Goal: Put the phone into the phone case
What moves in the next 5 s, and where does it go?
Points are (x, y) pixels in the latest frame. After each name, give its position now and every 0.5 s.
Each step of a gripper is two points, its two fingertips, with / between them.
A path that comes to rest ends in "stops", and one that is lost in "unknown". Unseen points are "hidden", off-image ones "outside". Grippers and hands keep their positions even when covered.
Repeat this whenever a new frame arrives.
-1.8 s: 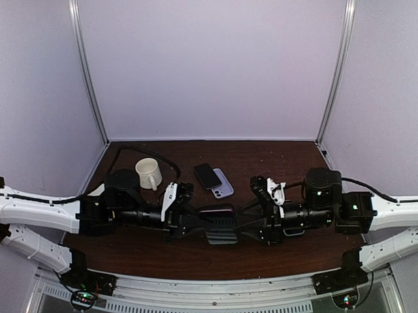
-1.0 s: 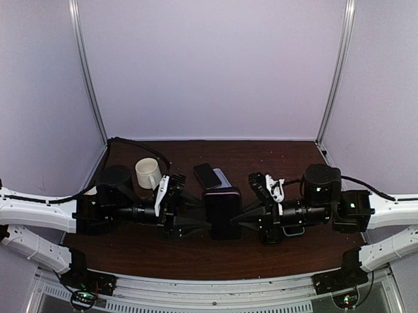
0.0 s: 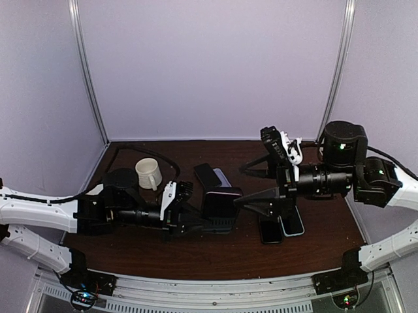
phone in black case: (220, 211) (219, 211) (219, 213) (218, 214) (217, 217) (217, 219) (216, 214) (214, 204) (221, 205) (230, 224) (237, 228)
left gripper: (211, 223)/(208, 216) (212, 220)/(208, 215) (210, 223)/(207, 217) (211, 221)/(207, 211) (214, 218)/(209, 211) (212, 220)/(207, 213) (212, 217)/(205, 209) (204, 205)/(195, 195) (188, 197)/(175, 182) (173, 198)/(161, 199) (162, 187)/(151, 188)
right gripper: (234, 202)/(239, 170) (212, 203)/(212, 179) (211, 202)/(210, 192) (212, 205)/(211, 193) (217, 217)/(216, 196) (223, 211)/(225, 200) (222, 213)/(225, 196) (218, 215)/(225, 207) (226, 213)/(230, 206) (235, 227)/(235, 215) (239, 228)/(234, 218)

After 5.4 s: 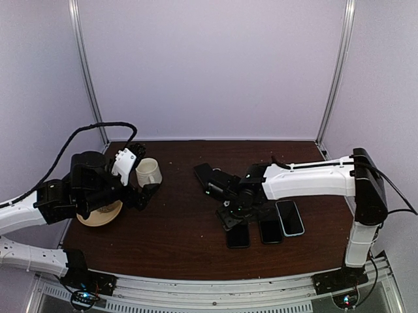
black phone with pink edge: (207, 176) (207, 176) (207, 176) (207, 176) (208, 176) (207, 176) (207, 174) (208, 173) (193, 153) (159, 149) (157, 163)
left gripper: (161, 185)/(150, 186) (163, 188)/(152, 190) (176, 195)/(166, 191) (195, 184)/(189, 174) (205, 178)/(199, 170) (208, 176)/(203, 169) (208, 177)/(204, 170) (207, 178)/(203, 172) (190, 162)/(188, 156) (155, 161)/(152, 155) (152, 175)/(149, 169)
right gripper: (227, 230)/(219, 215) (219, 235)/(212, 221) (232, 198)/(226, 183) (227, 186)/(223, 173) (220, 177)/(218, 167) (216, 177)/(214, 167) (218, 177)/(216, 167) (221, 176)/(218, 165) (234, 168)/(231, 161) (223, 178)/(220, 168) (224, 187)/(220, 176)

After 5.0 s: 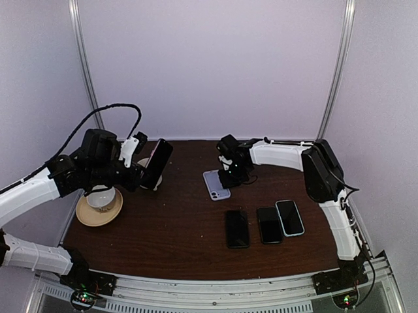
phone in black case: (237, 228) (237, 228) (237, 228) (237, 228) (231, 216) (222, 200) (221, 198) (221, 198) (221, 198) hidden (221, 198)
black phone with pink edge: (157, 164) (152, 161) (151, 163) (151, 165) (150, 165) (149, 166) (149, 166) (149, 166) (150, 166) (153, 168) (162, 176)
lavender phone case: (216, 185) (197, 232) (192, 248) (190, 254) (190, 254) (190, 254) (190, 254) (192, 264) (219, 259) (211, 248) (211, 247)
left gripper: (152, 176)/(149, 170) (146, 173)/(144, 167) (146, 175)/(144, 169) (146, 176)/(144, 170) (145, 177)/(143, 171) (144, 177)/(142, 171) (144, 177)/(142, 171) (144, 177)/(142, 171) (144, 177)/(142, 171) (147, 180)/(145, 173) (154, 187)/(152, 180)
right gripper: (224, 188)/(220, 177) (214, 227)/(204, 222) (220, 239)/(206, 233) (237, 250)/(223, 240) (239, 239)/(228, 229) (226, 231)/(219, 221) (213, 257)/(207, 245) (213, 263)/(205, 251) (229, 247)/(215, 243) (222, 224)/(209, 222) (226, 199)/(216, 192)

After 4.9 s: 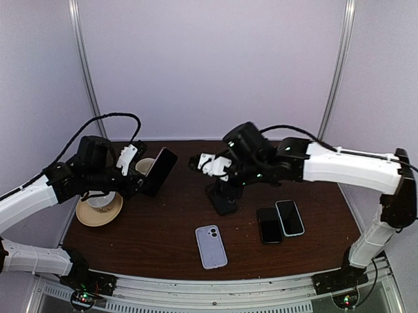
black phone with pink edge: (159, 172) (177, 190) (186, 199) (192, 168) (192, 134) (191, 123) (191, 139) (190, 155) (188, 151) (195, 163) (204, 187)
left gripper: (152, 184)/(150, 177) (166, 200)/(162, 191) (173, 207)/(169, 198) (168, 190)/(162, 169) (171, 153)/(162, 139) (175, 134)/(166, 129) (179, 145)/(173, 140) (179, 160)/(175, 153) (178, 157)/(173, 151) (179, 159)/(177, 154) (176, 177)/(174, 173)
right gripper: (231, 201)/(218, 194) (210, 194)/(208, 182) (197, 191)/(202, 179) (204, 164)/(210, 158) (208, 137)/(214, 133) (208, 128)/(215, 125) (201, 150)/(212, 146) (180, 173)/(190, 162) (177, 165)/(187, 156) (183, 174)/(192, 166) (192, 194)/(201, 189)

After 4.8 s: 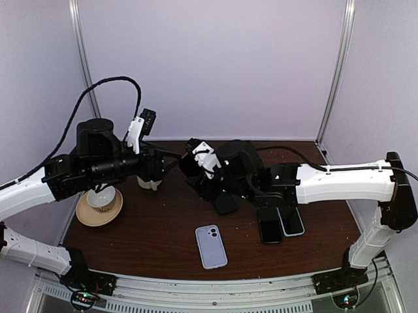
black phone with pink edge: (199, 171) (211, 216) (210, 242) (209, 242) (209, 243) (210, 244) (211, 245) (214, 247) (215, 247) (215, 248) hidden
left gripper: (180, 160)/(181, 156) (171, 202)/(165, 199) (170, 213)/(164, 209) stops
right gripper: (187, 181)/(195, 173) (198, 220)/(211, 218) (197, 244)/(218, 242) (196, 245)/(219, 243) (196, 245)/(219, 243) (197, 247)/(221, 245) (198, 248)/(222, 246) (200, 250)/(224, 248) (201, 251)/(223, 249) (203, 254)/(219, 252) (205, 262)/(217, 261)

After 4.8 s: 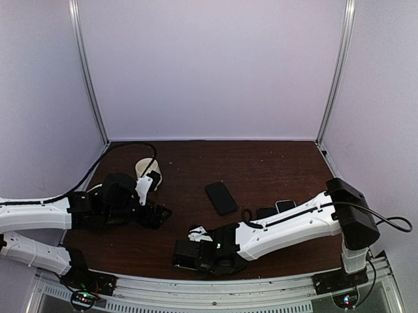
black phone with pink edge: hidden hidden hidden (216, 249) (216, 249) (214, 246) (203, 219) (192, 208) (195, 216) (196, 227) (195, 238)
lavender phone case: hidden hidden hidden (216, 250) (216, 250) (214, 248) (203, 220) (192, 208) (195, 216) (196, 227) (195, 238)
left gripper: (172, 213)/(167, 208) (172, 213)/(166, 208) (172, 213)/(166, 208) (172, 213)/(166, 208) (172, 213)/(166, 208) (173, 212)/(166, 207) (182, 209)/(170, 199) (182, 205)/(177, 197) (185, 210)/(180, 204) (186, 219)/(182, 214) (187, 229)/(183, 224)
right gripper: (204, 261)/(216, 260) (207, 263)/(218, 262) (208, 263)/(223, 261) (203, 267)/(228, 261) (203, 268)/(231, 263) (204, 266)/(231, 261) (196, 238)/(218, 231) (186, 236)/(206, 223) (192, 236)/(205, 226) (196, 235)/(205, 227) (198, 234)/(205, 227)

